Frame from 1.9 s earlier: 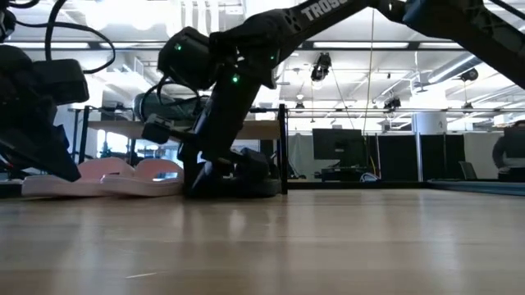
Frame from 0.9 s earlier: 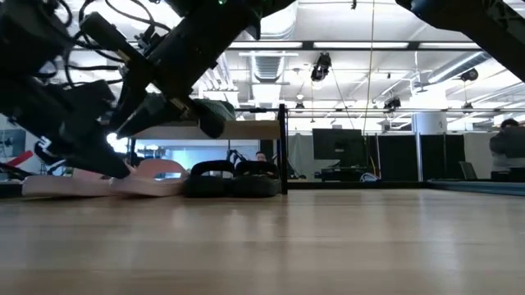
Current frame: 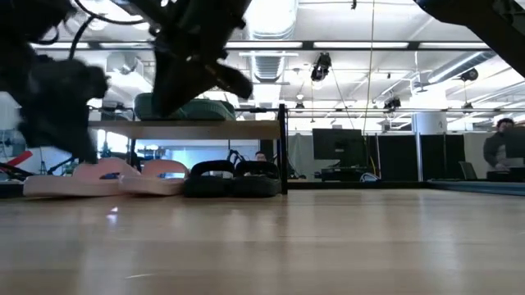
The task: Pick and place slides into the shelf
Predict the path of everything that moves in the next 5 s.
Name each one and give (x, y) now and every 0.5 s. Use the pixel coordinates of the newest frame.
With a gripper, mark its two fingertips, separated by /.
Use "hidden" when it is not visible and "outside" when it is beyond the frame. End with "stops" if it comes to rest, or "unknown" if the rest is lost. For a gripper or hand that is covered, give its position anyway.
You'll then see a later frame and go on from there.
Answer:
pink slide sandal: (82, 179) (82, 179) (86, 179) (97, 178) (107, 177) stops
robot's left gripper: (99, 158)/(101, 154) (8, 156)/(10, 154) (24, 191)/(24, 191) (59, 192)/(59, 192) (84, 183)/(84, 183) (111, 187)/(111, 187) (129, 180)/(129, 180) (131, 186)/(131, 186) (166, 168)/(166, 168) (199, 190)/(199, 190) (205, 181)/(205, 181)
robot's right gripper: (153, 113)/(157, 115) (195, 121)/(199, 123) (214, 142)/(217, 143) (215, 140)/(219, 140) (215, 139)/(218, 140) (215, 139)/(219, 140) (245, 123)/(249, 123) (286, 61)/(289, 62) (290, 49)/(293, 49) (292, 40)/(295, 41) (293, 35)/(296, 36)

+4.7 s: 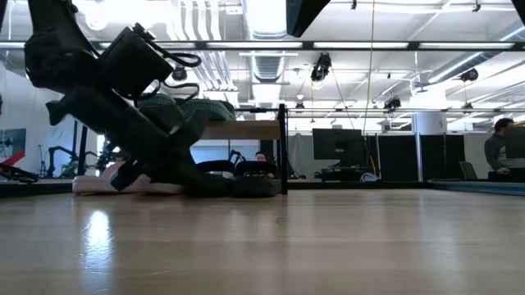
robot's left gripper: (206, 184)/(206, 184) (217, 174)/(217, 174) (259, 172)/(259, 172) (264, 177)/(264, 177) (274, 172)/(274, 172) (296, 141)/(296, 141) (296, 121)/(296, 121) (301, 96)/(301, 96) outside outside outside
robot's right gripper: (292, 38)/(295, 39) (294, 33)/(297, 34) (295, 27)/(298, 28) (297, 18)/(300, 19) (297, 18)/(300, 19) (297, 18)/(300, 19) (297, 18)/(300, 19) (298, 18)/(301, 19) outside/(309, 1) (329, 41)/(331, 43) (397, 27)/(398, 28)

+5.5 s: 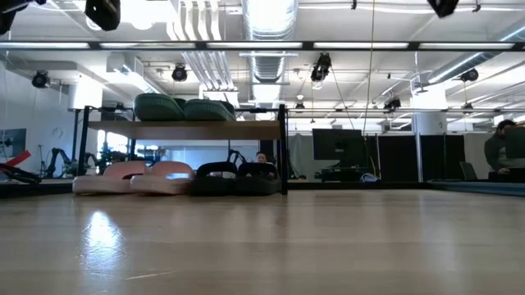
robot's left gripper: outside outside (126, 15)/(126, 15) (130, 75)/(130, 75) (131, 77)/(131, 77) (131, 89)/(131, 89) (132, 105)/(132, 105) (132, 110)/(132, 110) stops
robot's right gripper: outside outside/(414, 2) (415, 22)/(413, 26) (408, 56)/(407, 59) (403, 83)/(402, 85) (402, 68)/(401, 71) stops

